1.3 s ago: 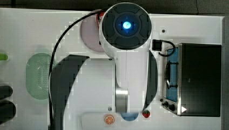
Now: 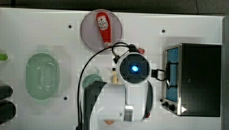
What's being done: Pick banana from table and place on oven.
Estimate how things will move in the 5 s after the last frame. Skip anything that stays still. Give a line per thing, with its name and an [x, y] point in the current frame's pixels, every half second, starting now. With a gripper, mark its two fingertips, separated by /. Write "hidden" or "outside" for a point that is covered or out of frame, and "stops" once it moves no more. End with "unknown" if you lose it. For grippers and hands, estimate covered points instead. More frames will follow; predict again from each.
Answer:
peeled yellow banana: [118, 76] [118, 76] [118, 76] [118, 76] [119, 77] [120, 78] [129, 76] [148, 72] [203, 72] [202, 81] hidden
gripper: [132, 80]/[120, 65] [127, 83]/[117, 70] [128, 83]/[119, 72] [124, 81]/[118, 74] [126, 79]/[122, 75] [126, 81]/[121, 75] [129, 81]/[122, 73] [157, 71]/[151, 63] [206, 85]/[199, 78] [225, 102]/[210, 89] [223, 90]/[204, 78]

